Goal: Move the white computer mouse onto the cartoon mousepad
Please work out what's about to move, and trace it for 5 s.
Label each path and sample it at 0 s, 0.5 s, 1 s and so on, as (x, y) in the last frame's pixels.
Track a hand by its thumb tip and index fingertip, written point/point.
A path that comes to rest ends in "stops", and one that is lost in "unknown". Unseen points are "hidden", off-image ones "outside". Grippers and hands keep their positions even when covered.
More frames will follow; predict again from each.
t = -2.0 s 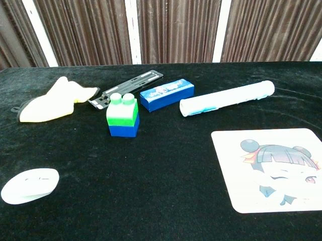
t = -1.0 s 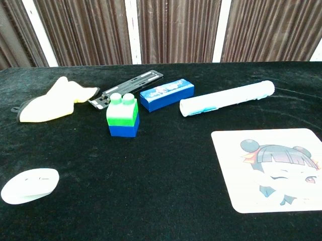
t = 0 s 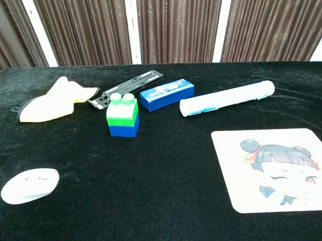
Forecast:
white computer mouse: (30, 186) (30, 186) (30, 186) (29, 187) (39, 179) (69, 151) (118, 135) (167, 137) (199, 144) (209, 150) (209, 150)
left robot hand: outside (0, 196)/(12, 149) (9, 203)/(34, 157) (20, 206)/(38, 171) (29, 196)/(46, 163) (58, 167)/(76, 136) (105, 148)/(126, 122) (155, 149)/(172, 124) (188, 156)/(203, 131) (181, 153)/(199, 122) (136, 135)/(160, 88)

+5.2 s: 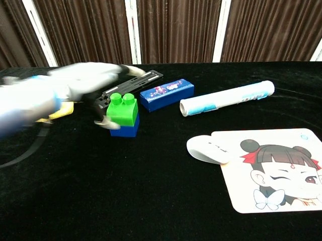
white computer mouse: (209, 150) (209, 150) (209, 150) (209, 150) (209, 150) (209, 150) (209, 149) (209, 147) (209, 146) (222, 136) (250, 134)
right robot hand: outside outside outside outside (214, 148)/(209, 92) (203, 152)/(201, 111) (201, 159)/(200, 123) (208, 159)/(208, 128) (209, 159)/(210, 133) (224, 148)/(223, 122) (256, 144)/(247, 119)

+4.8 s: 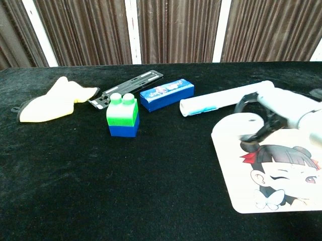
white computer mouse: (238, 129) (269, 143) (269, 152) (277, 153) (279, 155) (277, 156) (277, 156) (272, 155) (265, 154) (260, 153) (253, 153)
right robot hand: (242, 139)/(236, 113) (278, 153)/(264, 128) (277, 163)/(262, 135) (286, 164)/(271, 136) (293, 164)/(274, 130) (300, 161)/(279, 122) (303, 160)/(283, 121) (297, 158)/(277, 122) (287, 154)/(270, 117) (279, 151)/(263, 115) (271, 149)/(255, 114)

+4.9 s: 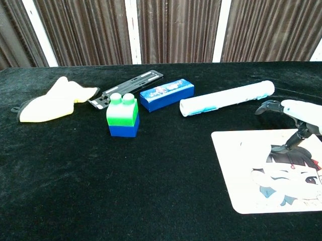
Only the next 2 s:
white computer mouse: (254, 153) (247, 153) (243, 153) stops
right robot hand: (272, 149)/(256, 114) (266, 150)/(249, 115) (262, 147)/(248, 110) (301, 131)/(287, 88) outside

